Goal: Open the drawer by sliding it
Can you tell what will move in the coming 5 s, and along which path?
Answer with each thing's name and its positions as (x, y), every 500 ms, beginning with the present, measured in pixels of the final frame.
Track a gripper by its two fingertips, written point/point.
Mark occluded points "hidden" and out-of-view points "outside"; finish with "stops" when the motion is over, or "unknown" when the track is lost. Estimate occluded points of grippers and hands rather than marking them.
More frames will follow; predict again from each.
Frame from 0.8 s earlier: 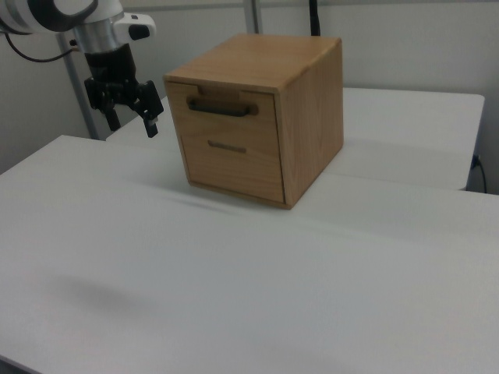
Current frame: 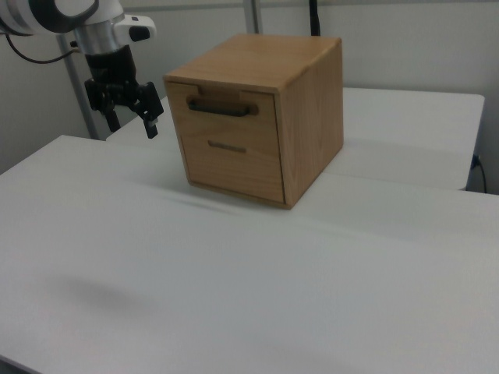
wooden drawer with black handle: (245, 103) (245, 103) (245, 103) (245, 103) (245, 103) (245, 103) (245, 102) (245, 103) (233, 112) (218, 123) (204, 134)
gripper: (153, 137)/(118, 131) (153, 138)/(120, 132) (173, 124)/(153, 107) (188, 115)/(188, 88) (202, 109)/(202, 104) (219, 113)/(220, 108) (225, 120)/(227, 111) (226, 119)/(227, 113) (208, 132)/(210, 127) (187, 148)/(189, 143) (164, 163)/(166, 157)

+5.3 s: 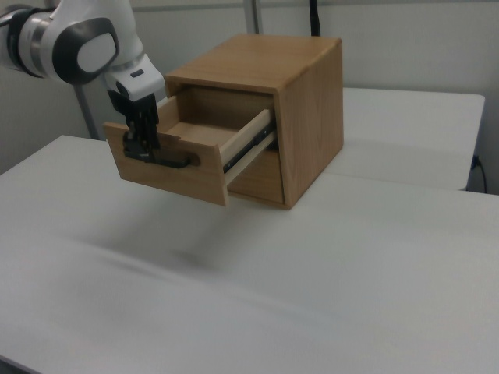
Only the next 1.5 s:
gripper: (151, 161)/(155, 149) (140, 144)/(146, 114) (126, 138)/(114, 116) (155, 149)/(127, 141)

